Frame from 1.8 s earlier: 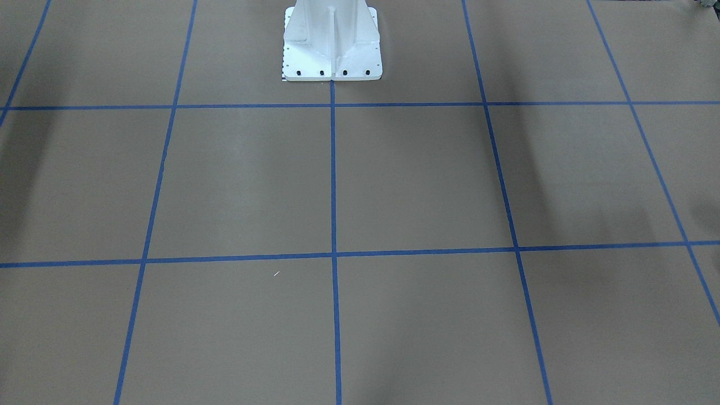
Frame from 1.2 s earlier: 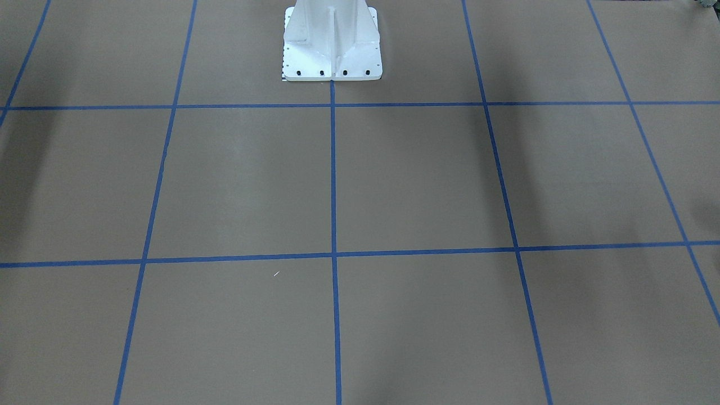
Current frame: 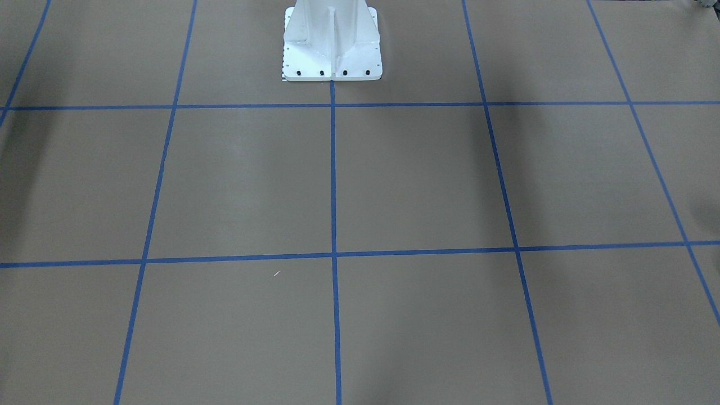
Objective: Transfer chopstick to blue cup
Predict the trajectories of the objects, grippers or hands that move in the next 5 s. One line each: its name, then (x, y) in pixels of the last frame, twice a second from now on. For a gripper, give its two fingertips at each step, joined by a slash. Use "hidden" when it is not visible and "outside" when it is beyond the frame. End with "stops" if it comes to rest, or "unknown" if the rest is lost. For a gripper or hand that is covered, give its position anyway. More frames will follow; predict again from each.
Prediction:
blue cup: hidden hidden hidden hidden hidden hidden hidden hidden hidden (636, 214) (517, 200)
right gripper: outside outside outside outside outside outside outside outside outside (632, 199)/(644, 201) (505, 190)/(516, 190)

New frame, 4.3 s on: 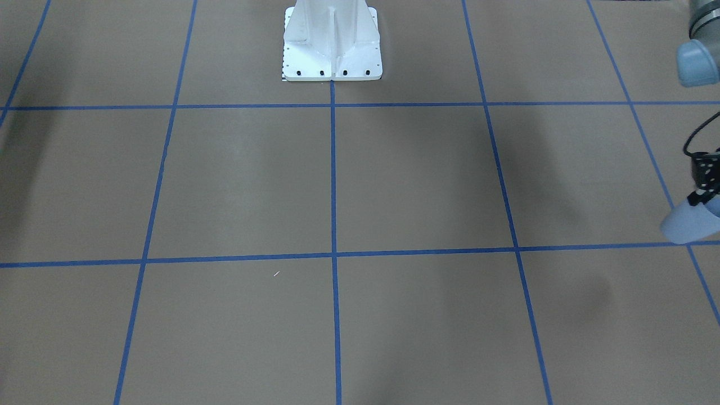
blue cup: (690, 220) (571, 206) (453, 192) (386, 183) (350, 175) (338, 167) (330, 163) stops
right gripper: (690, 204)/(702, 206) (563, 194)/(574, 195) (436, 184)/(447, 184) (366, 178)/(376, 177) (330, 171)/(339, 170) (318, 163)/(329, 161) (307, 157)/(327, 154) (307, 149)/(345, 147) (353, 147)/(405, 149) (419, 164)/(474, 170) outside

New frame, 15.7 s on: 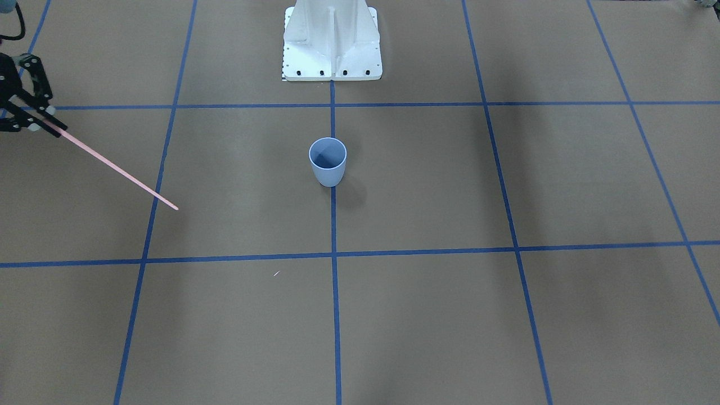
pink chopstick: (114, 166) (203, 137) (264, 120) (273, 130) (279, 128) (285, 121) (284, 126) (281, 134) (279, 143) (280, 136) (282, 130)
left gripper: (59, 136)/(66, 128) (152, 112)/(160, 104) (218, 99)/(225, 91) (231, 105)/(237, 98) (240, 101)/(246, 94) (248, 92)/(255, 86) (251, 93)/(263, 79) (253, 97)/(272, 72) (254, 101)/(279, 65) (177, 126)/(196, 94) (100, 150)/(112, 123)

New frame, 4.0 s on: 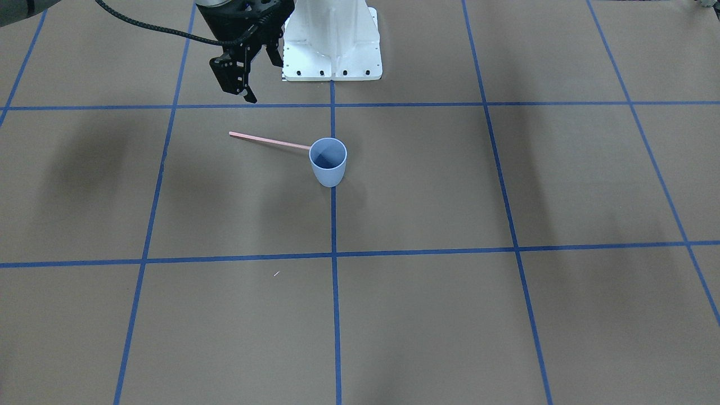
pink chopstick: (279, 143) (280, 137) (282, 130) (282, 127) (282, 127) (282, 127) (282, 127) (282, 127) (273, 138) (256, 157) (239, 176)
metal reacher grabber tool: hidden hidden hidden hidden hidden hidden hidden (167, 296) (178, 296) (199, 295) (220, 295)
left gripper: (254, 101)/(280, 65) (178, 126)/(196, 94) (101, 150)/(112, 122) outside outside outside outside outside outside outside outside

